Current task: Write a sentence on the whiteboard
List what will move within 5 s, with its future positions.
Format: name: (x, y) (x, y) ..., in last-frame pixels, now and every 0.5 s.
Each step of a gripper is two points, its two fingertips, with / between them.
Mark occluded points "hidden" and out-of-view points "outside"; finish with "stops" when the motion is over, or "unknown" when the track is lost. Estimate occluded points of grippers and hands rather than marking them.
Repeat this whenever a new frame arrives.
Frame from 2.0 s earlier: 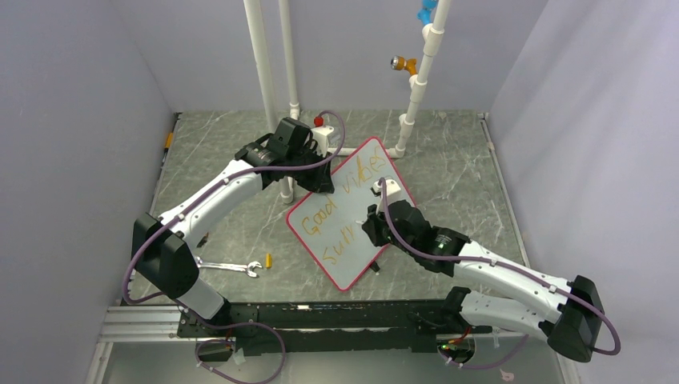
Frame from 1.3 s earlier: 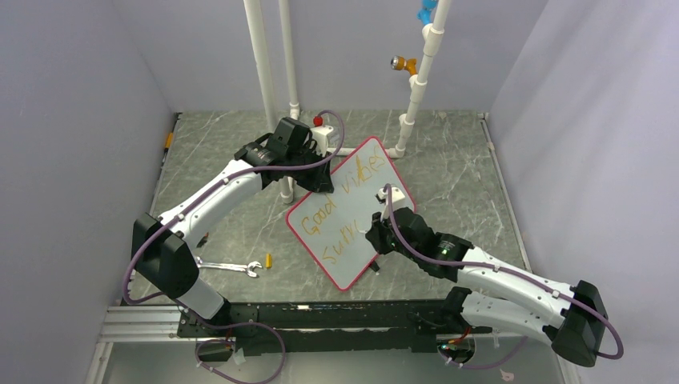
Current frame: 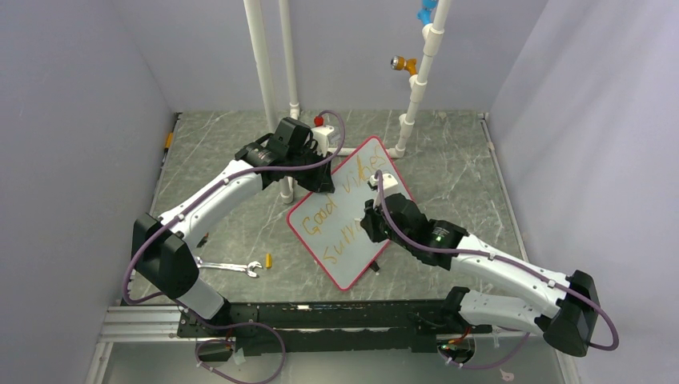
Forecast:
white marker: (366, 224) (375, 214) (374, 218) (373, 220) (375, 225) (378, 228) (378, 219) (378, 213) (379, 217) (382, 222) (386, 219)
robot's right gripper: (363, 222)/(366, 220) (373, 212)/(376, 211) (371, 216)/(374, 215) (368, 217)/(371, 216) (370, 222)/(373, 221) (374, 226)/(377, 225) (375, 217)/(378, 216) (374, 211)/(377, 210) (376, 217)/(379, 216) (378, 221)/(381, 220) (384, 216)/(387, 215)

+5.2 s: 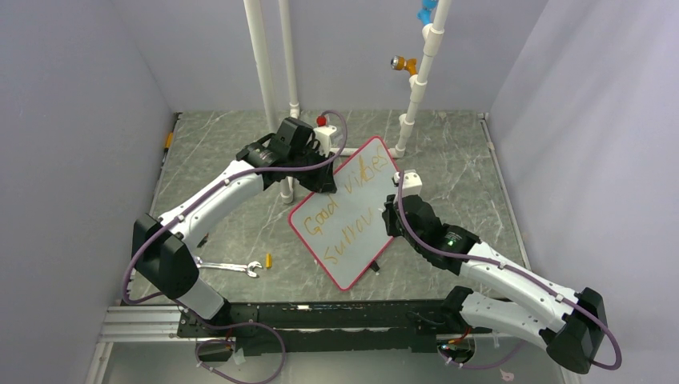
robot's right gripper: (385, 213)/(388, 212) (383, 209)/(386, 208) (380, 209)/(383, 209) (380, 215)/(383, 214) (381, 219)/(384, 218) (380, 220)/(383, 219) (378, 209)/(381, 208) (381, 204)/(384, 203) (384, 213)/(387, 212) (390, 211)/(393, 211) (398, 200)/(401, 200)

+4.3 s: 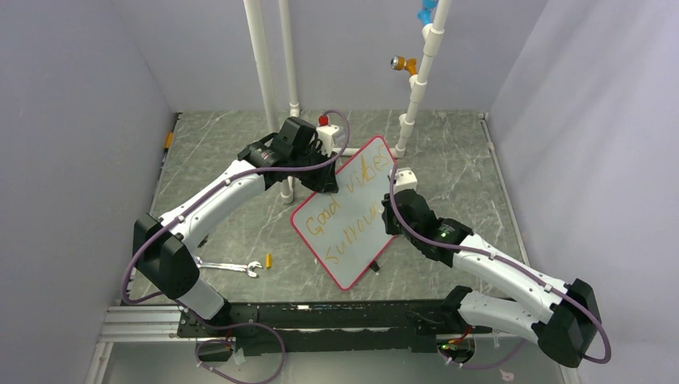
white marker: (387, 216) (390, 208) (393, 200) (391, 200) (390, 202) (390, 206) (390, 201) (387, 192) (386, 190) (391, 200) (397, 206)
robot's right gripper: (385, 215)/(388, 214) (397, 203)/(400, 203) (392, 197)/(395, 197) (387, 198)/(389, 198) (386, 202)/(388, 202) (387, 206)/(390, 206) (387, 200)/(390, 200) (384, 190)/(386, 190) (382, 187)/(384, 187) (386, 199)/(389, 199) (393, 204)/(396, 204)

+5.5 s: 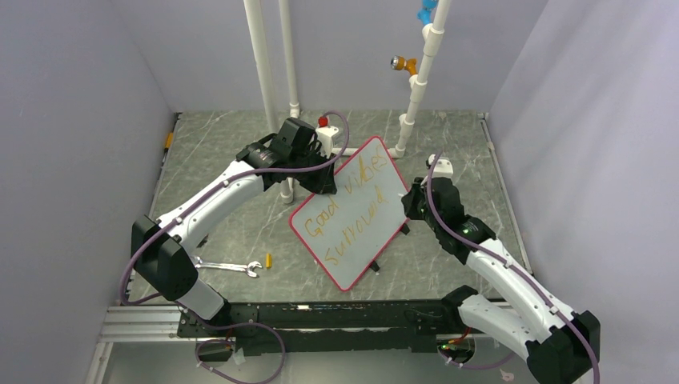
red-framed whiteboard: (355, 212) (355, 212) (359, 210) (362, 209) (367, 206) (376, 199) (376, 200) (373, 202) (370, 205) (368, 214) (367, 217)
white marker: (407, 200) (402, 209) (410, 203) (418, 197) (426, 191) (432, 193) stops
robot's left gripper: (332, 189)/(335, 190) (332, 189)/(335, 191) (332, 189)/(335, 191) (334, 188)/(337, 190) (346, 182)/(349, 183) (363, 173)/(365, 175) (358, 178)/(361, 181) (356, 178)/(359, 180) (345, 181)/(351, 185) (338, 190)/(348, 196) (336, 192)/(347, 199)
robot's right gripper: (404, 198)/(407, 199) (398, 207)/(401, 207) (402, 211)/(405, 211) (412, 193)/(416, 193) (423, 188)/(426, 189) (431, 191)/(434, 192) stops

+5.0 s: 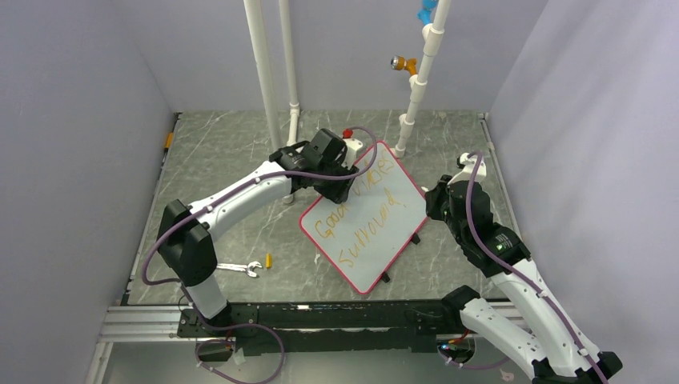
white marker: (432, 195) (431, 195) (431, 195) (429, 195) (426, 194) (424, 193) (423, 193) (422, 192) (421, 192) (417, 190) (407, 188)
yellow marker cap: (268, 260) (268, 260) (268, 260) (268, 260) (268, 260) hidden hidden hidden hidden (279, 242) (280, 226)
robot's left gripper: (336, 192)/(347, 199) (332, 191)/(349, 205) (335, 173)/(359, 190) (288, 187)/(314, 202) (261, 231)/(281, 236) (261, 258)/(275, 259) (266, 260)/(278, 260) (265, 261)/(275, 260) (269, 262)/(271, 262) (276, 258)/(276, 258) (279, 230)/(279, 230)
robot's right gripper: (429, 193)/(432, 194) (428, 193)/(432, 194) (428, 193)/(432, 193) (425, 193)/(429, 193) (421, 192)/(424, 192) (420, 192)/(423, 192) (420, 191)/(423, 192) (418, 190)/(421, 191) (418, 190)/(421, 191) (416, 190)/(419, 190) (405, 187)/(408, 187)

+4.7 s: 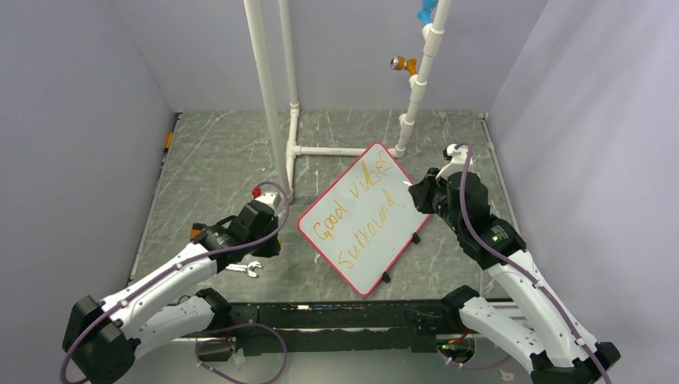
white marker: (415, 189) (403, 187) (384, 190) (363, 195) (352, 202) (342, 209) (342, 207) (341, 208) (338, 210) (335, 216) (332, 221)
yellow marker cap: (279, 242) (281, 218) (294, 210) (313, 205) (319, 213) (318, 214) (318, 215) (317, 214) (317, 214) (317, 221) (317, 227)
robot's left gripper: (278, 247)/(278, 247) (279, 221)/(279, 221) (289, 203)/(289, 203) (311, 208)/(311, 208) (316, 216)/(316, 216) (317, 216)/(317, 216) (316, 218)/(316, 218) (316, 217)/(316, 217) (315, 217)/(315, 217) (315, 222)/(315, 222) (312, 232)/(312, 232)
robot's right gripper: (412, 187)/(415, 187) (401, 187)/(403, 187) (382, 190)/(384, 189) (364, 197)/(366, 195) (352, 204)/(353, 202) (342, 211)/(343, 209) (343, 209)/(344, 207) (342, 211)/(343, 209) (339, 212)/(340, 211) (332, 218)/(333, 216) (325, 227)/(326, 225)

